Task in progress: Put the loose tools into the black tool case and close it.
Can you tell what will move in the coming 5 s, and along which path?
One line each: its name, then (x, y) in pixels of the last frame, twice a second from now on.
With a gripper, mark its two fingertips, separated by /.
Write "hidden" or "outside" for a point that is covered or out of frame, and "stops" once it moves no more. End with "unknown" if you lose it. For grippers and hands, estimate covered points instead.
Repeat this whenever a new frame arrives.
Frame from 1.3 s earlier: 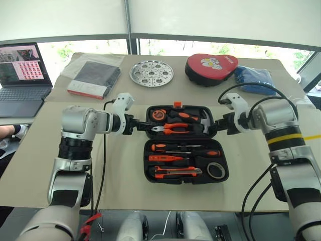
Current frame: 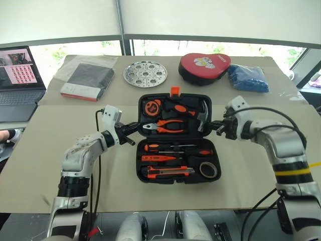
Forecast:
black tool case: (177, 139) (178, 153) (179, 160) (179, 160) (172, 149) (175, 146) (172, 146) stops
left gripper: (142, 123)/(142, 126) (131, 142)/(134, 150) (119, 149)/(123, 157) (139, 142)/(139, 144) (133, 145)/(133, 148) (129, 134)/(129, 136) (168, 134)/(168, 136) (179, 138)/(178, 140) stops
right gripper: (206, 124)/(207, 126) (221, 137)/(218, 144) (250, 146)/(243, 155) (214, 185)/(214, 187) (196, 162)/(195, 164) (207, 162)/(206, 164) (198, 170)/(198, 172) (186, 167)/(185, 169) (184, 165)/(184, 167) (185, 165)/(185, 167) (185, 163)/(185, 165)

